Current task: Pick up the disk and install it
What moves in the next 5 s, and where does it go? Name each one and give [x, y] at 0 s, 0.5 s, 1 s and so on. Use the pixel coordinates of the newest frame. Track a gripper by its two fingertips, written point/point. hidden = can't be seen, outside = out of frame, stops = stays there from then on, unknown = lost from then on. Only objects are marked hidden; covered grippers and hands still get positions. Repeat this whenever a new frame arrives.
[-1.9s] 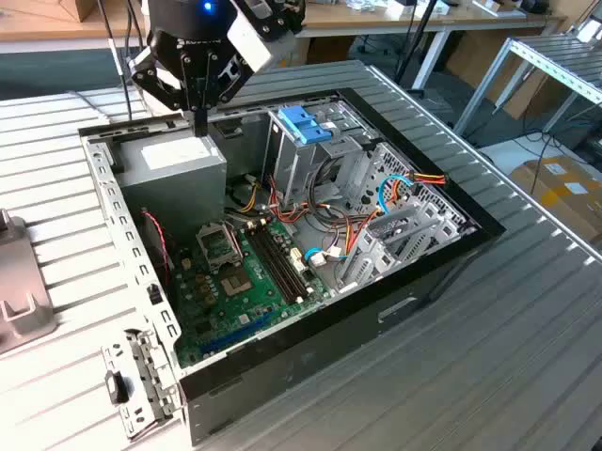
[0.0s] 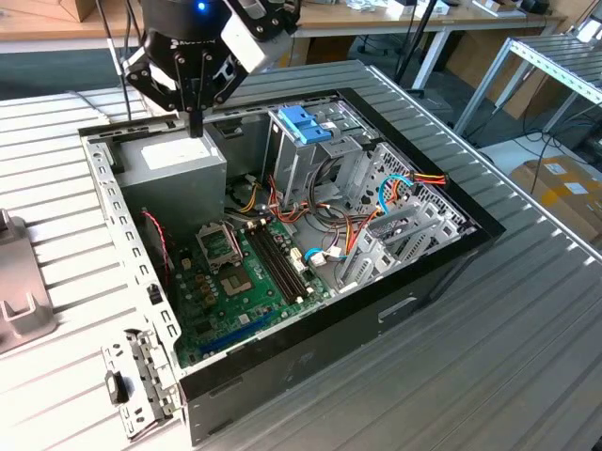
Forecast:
gripper: [196, 136]/[195, 136] [195, 137]/[194, 137] [194, 137]/[193, 137] [192, 137]/[192, 137] [191, 138]/[190, 138] [189, 138]/[189, 138] [188, 138]/[187, 138] stops

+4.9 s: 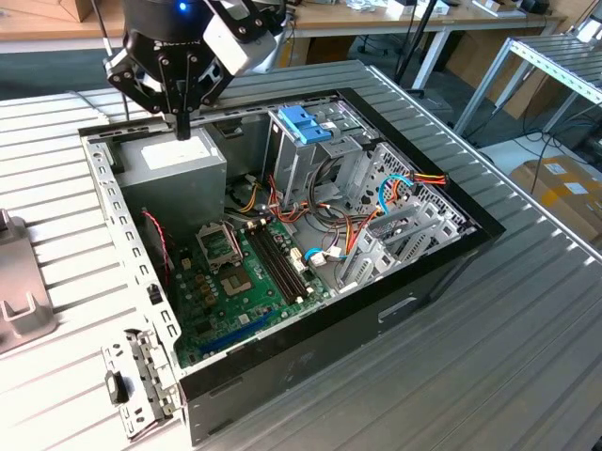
gripper: [183, 139]/[183, 139] [182, 139]/[182, 139] [180, 140]/[180, 140] [179, 140]/[178, 140] [177, 140]/[176, 140] [175, 141]/[175, 141] [174, 141]/[173, 141] [172, 141]/[171, 142] stops

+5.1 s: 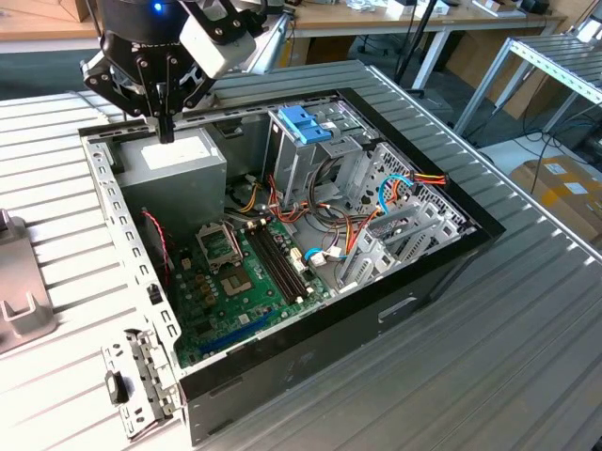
gripper: [167, 143]/[166, 143] [166, 143]/[165, 143] [163, 143]/[163, 143] [161, 144]/[160, 144] [159, 144]/[158, 144] [157, 145]/[156, 145] [155, 145]/[154, 145] [154, 145]/[153, 145] stops

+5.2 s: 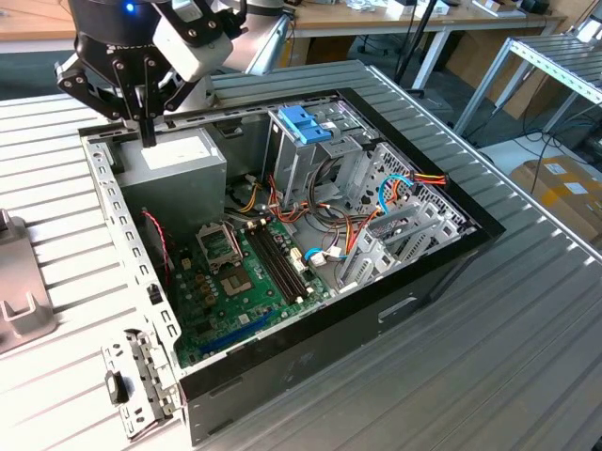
gripper: [149, 146]/[149, 146] [148, 146]/[148, 147] [146, 147]/[146, 147] [145, 147]/[144, 147] [143, 147]/[143, 148] [141, 148]/[140, 148] [139, 148]/[139, 148] [137, 149]/[137, 149] [136, 149]/[135, 149] stops

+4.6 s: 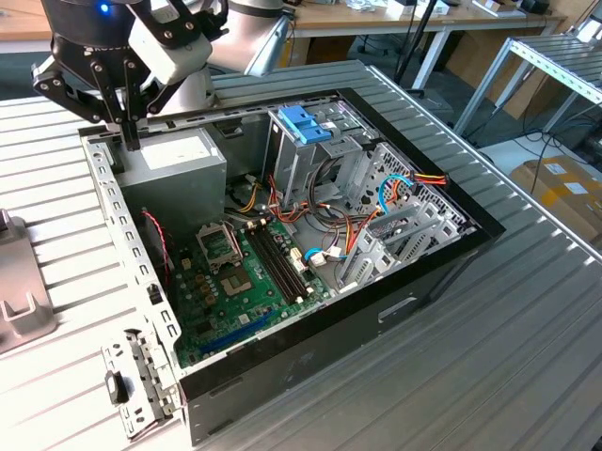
gripper: [134, 150]/[133, 150] [132, 150]/[132, 150] [130, 150]/[130, 150] [129, 151]/[128, 151] [127, 151]/[127, 151] [125, 151]/[124, 152] [123, 152]/[123, 152] [121, 152]/[120, 152] [118, 153]/[118, 153] stops

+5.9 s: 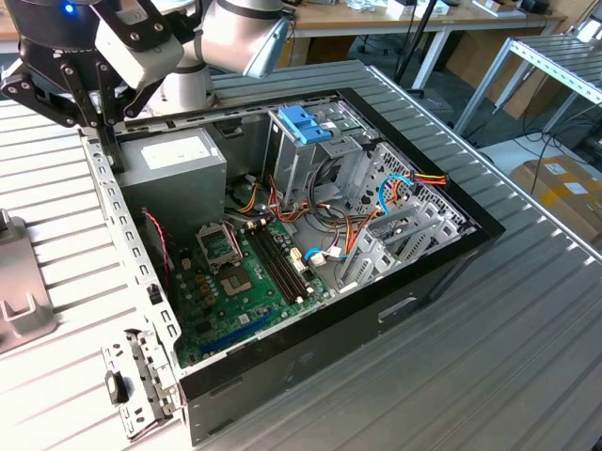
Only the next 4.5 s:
gripper: [112, 154]/[111, 154] [110, 155]/[109, 155] [107, 155]/[106, 155] [105, 156]/[104, 156] [103, 156]/[102, 156] [101, 156]/[101, 157] [99, 157]/[99, 157] stops

